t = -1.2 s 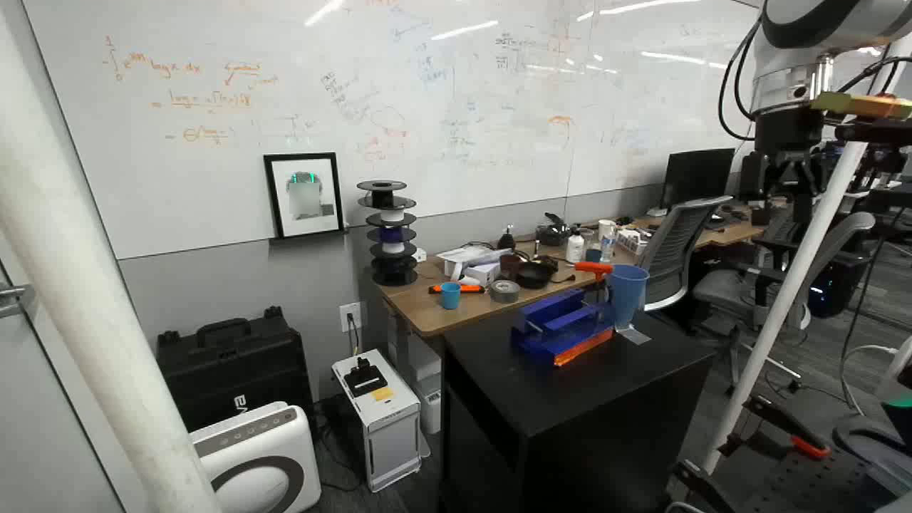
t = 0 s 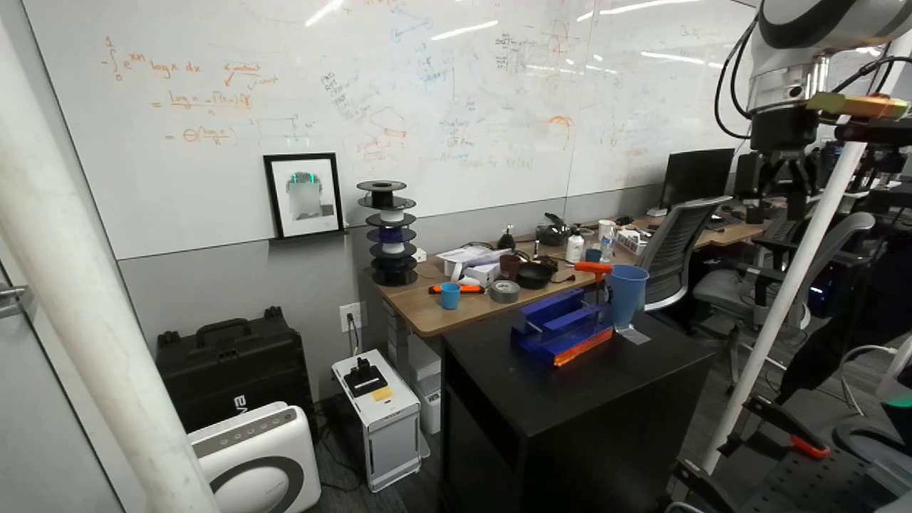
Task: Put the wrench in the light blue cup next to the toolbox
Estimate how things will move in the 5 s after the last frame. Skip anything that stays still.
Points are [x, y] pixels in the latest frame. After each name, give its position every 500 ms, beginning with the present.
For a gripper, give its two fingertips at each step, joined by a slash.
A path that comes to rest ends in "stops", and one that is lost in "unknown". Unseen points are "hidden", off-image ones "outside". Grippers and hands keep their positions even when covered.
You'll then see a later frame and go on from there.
orange T-handle wrench: [596, 282] [596, 282] [596, 282] [596, 282] [599, 281] [603, 274] [608, 239] [632, 200] [640, 224] [635, 261] [619, 273]
gripper: [794, 220]/[756, 224] [723, 222]/[692, 230] [657, 238]/[633, 249] [621, 256]/[603, 270] [614, 273]/[608, 280] [615, 267]/[612, 270] [620, 239]/[616, 242] [646, 194]/[641, 196] [661, 216]/[655, 218] [655, 258]/[649, 260] [670, 231]/[648, 237]

